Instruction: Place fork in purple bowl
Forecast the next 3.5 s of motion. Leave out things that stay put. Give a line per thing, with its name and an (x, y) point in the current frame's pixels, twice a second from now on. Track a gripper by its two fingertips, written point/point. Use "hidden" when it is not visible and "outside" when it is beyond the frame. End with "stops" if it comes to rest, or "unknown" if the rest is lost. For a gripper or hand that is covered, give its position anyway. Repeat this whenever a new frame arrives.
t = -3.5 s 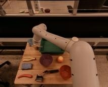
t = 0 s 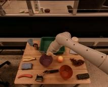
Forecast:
metal fork: (49, 54) (48, 55) (48, 57) (48, 59) (48, 59) (48, 58) (51, 61) (56, 60)
red-yellow apple: (60, 59) (60, 59) (60, 59) (60, 59) (60, 59) (60, 59) (61, 59) (62, 58)
robot's right gripper: (47, 54)/(47, 53) (49, 55)/(49, 55) (46, 57)/(46, 56) (46, 59)/(46, 58) (47, 60)/(47, 58) (47, 61)/(47, 54) (48, 62)/(47, 53) (48, 62)/(48, 52)

